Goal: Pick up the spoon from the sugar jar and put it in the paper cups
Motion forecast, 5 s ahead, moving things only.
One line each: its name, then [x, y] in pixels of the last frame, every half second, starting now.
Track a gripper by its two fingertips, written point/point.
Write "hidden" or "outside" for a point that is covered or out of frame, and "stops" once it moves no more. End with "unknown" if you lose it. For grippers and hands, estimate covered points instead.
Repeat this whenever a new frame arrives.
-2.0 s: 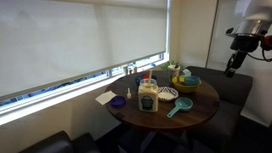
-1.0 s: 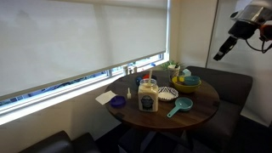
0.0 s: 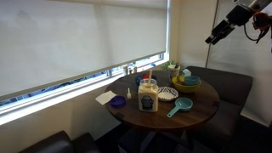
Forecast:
gripper: [212, 44]/[207, 43] [195, 48]/[192, 47] [175, 53]/[176, 53] [175, 52]/[175, 52] [175, 56]/[174, 59] [164, 57]/[163, 65] [158, 59]/[158, 66] [153, 70]/[154, 78] [153, 73]/[152, 77] [152, 74]/[152, 75] [149, 69]/[149, 69]

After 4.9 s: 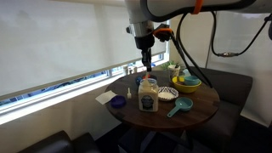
white plastic spoon: [147, 78] [140, 75] [144, 77] [147, 78] [146, 71] [147, 65] [166, 58] [173, 57] [184, 47] [184, 48] [182, 56]
clear sugar jar with dark label: [148, 96] [143, 94] stops
gripper: [150, 70]/[150, 71] [146, 65]/[146, 65] [151, 68]/[151, 68] [154, 68]/[154, 69] [154, 68]/[154, 69] [154, 55]/[154, 55] [174, 47]/[174, 47] [180, 49]/[179, 50] [191, 40]/[191, 40] [190, 43]/[190, 43] [189, 50]/[188, 50]

